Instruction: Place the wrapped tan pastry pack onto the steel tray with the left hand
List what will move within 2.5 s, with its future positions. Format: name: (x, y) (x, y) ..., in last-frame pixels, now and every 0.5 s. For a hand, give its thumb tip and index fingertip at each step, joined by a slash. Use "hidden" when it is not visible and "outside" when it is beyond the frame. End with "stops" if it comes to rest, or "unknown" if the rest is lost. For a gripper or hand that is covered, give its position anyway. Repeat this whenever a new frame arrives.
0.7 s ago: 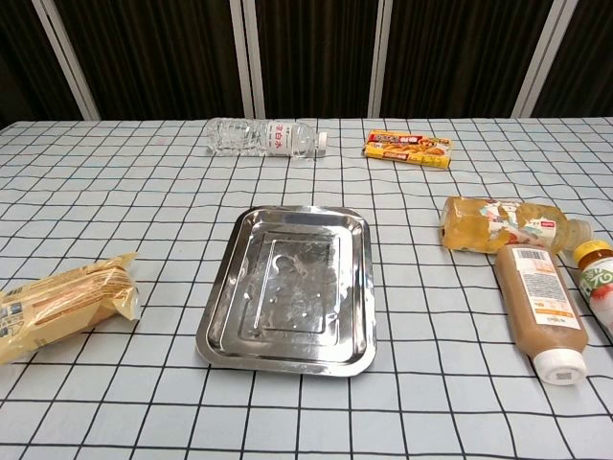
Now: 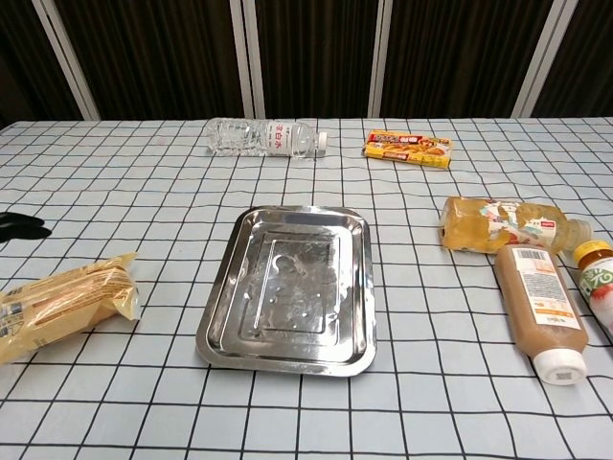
wrapped tan pastry pack: (60, 306) (60, 306) (63, 290) (164, 244) (271, 254) (289, 272)
left robot hand: (0, 345)/(51, 232) (45, 356)/(90, 236) (46, 326)/(69, 263) (151, 280)/(169, 215) (251, 283)/(277, 200) (266, 295)/(306, 178)

